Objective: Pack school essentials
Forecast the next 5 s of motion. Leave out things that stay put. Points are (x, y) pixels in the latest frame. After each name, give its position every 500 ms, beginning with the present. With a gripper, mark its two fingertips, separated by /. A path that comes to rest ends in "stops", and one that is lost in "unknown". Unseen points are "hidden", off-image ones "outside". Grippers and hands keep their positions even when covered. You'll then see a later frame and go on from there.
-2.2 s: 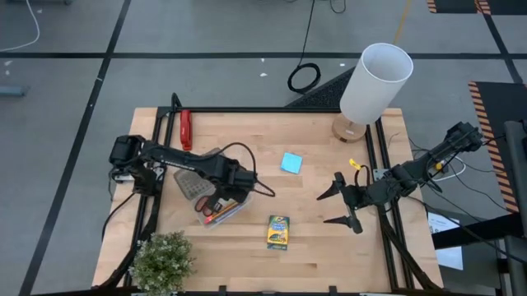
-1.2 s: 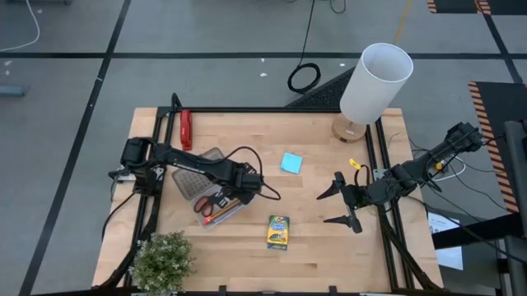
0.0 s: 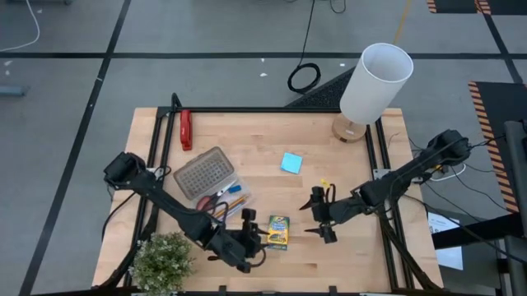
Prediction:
yellow and green crayon box: (278, 233) (278, 233) (279, 231) (283, 224) (284, 222) (284, 220) stops
robot's left gripper: (270, 233)/(269, 243) (266, 240)/(265, 253) (268, 243)/(268, 256) (270, 230)/(271, 242) (268, 215)/(271, 226) (269, 232)/(271, 243) (271, 227)/(273, 238) stops
robot's right gripper: (304, 230)/(300, 210) (294, 232)/(290, 212) (294, 233)/(290, 213) (294, 233)/(290, 213) (297, 232)/(293, 212) (294, 228)/(287, 209) (293, 224)/(285, 206) stops

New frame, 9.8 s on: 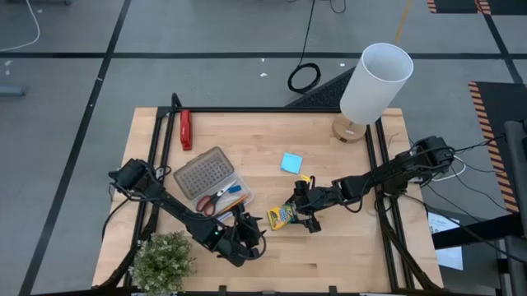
yellow and green crayon box: (282, 216) (281, 216) (280, 212) (279, 209) (278, 210) (278, 211) (278, 211) (278, 211) (275, 210) (268, 207) (261, 202)
robot's left gripper: (263, 218)/(266, 229) (262, 219)/(266, 231) (262, 217)/(267, 233) (263, 207)/(269, 224) (270, 204)/(274, 216) (273, 209)/(275, 216) (273, 210)/(275, 215) (273, 210)/(274, 215) (273, 210)/(274, 215) (263, 207)/(265, 211) (254, 205)/(256, 208)
robot's right gripper: (290, 222)/(286, 203) (289, 222)/(284, 203) (290, 218)/(285, 198) (290, 214)/(286, 194) (291, 217)/(285, 198) (291, 217)/(285, 199) (291, 217)/(285, 199) (291, 217)/(285, 199) (295, 219)/(288, 198) (313, 209)/(307, 187) (319, 207)/(312, 186)

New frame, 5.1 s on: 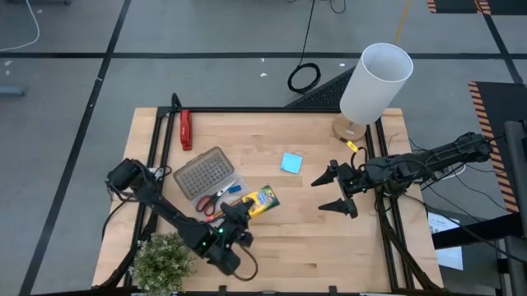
yellow and green crayon box: (259, 201) (249, 190) (234, 195) stops
robot's left gripper: (254, 201)/(256, 205) (244, 187)/(244, 192) (229, 190)/(228, 196) (227, 190)/(225, 195) (229, 191)/(227, 195) (231, 192)/(227, 201) (231, 199)/(226, 211) (233, 202)/(229, 215) (230, 200)/(227, 213) (220, 206)/(219, 211) (223, 205)/(223, 206)

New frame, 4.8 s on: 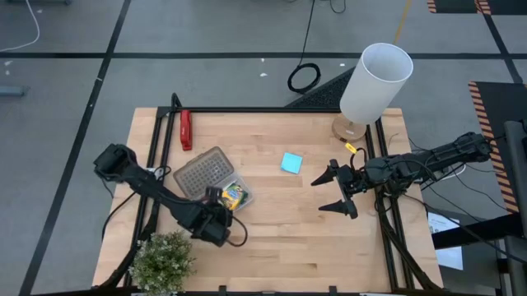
robot's left gripper: (221, 210)/(221, 210) (220, 198)/(220, 198) (231, 208)/(231, 208) (264, 189)/(264, 190) (275, 160)/(276, 164) (281, 165)/(281, 169) (286, 169)/(285, 172) (280, 167)/(280, 171) stops
robot's right gripper: (319, 208)/(312, 185) (319, 208)/(312, 185) (314, 201)/(311, 178) (300, 176)/(308, 157) (297, 169)/(307, 154) (296, 158)/(304, 146) (298, 161)/(306, 149) (297, 162)/(306, 152) (296, 164)/(305, 155) (295, 164)/(305, 155) (292, 165)/(301, 158)

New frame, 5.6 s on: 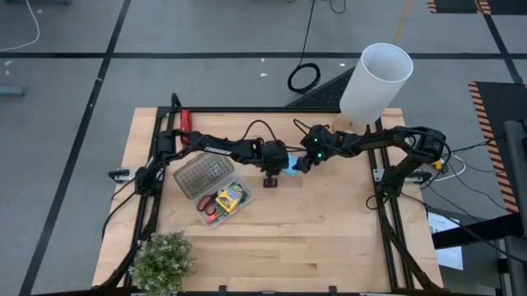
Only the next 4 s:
robot's right gripper: (292, 169)/(299, 163) (293, 172)/(298, 166) (297, 175)/(301, 167) (296, 173)/(302, 167) (294, 170)/(302, 165) (292, 173)/(298, 168) (300, 180)/(301, 170) (304, 175)/(300, 164) (300, 172)/(296, 166)

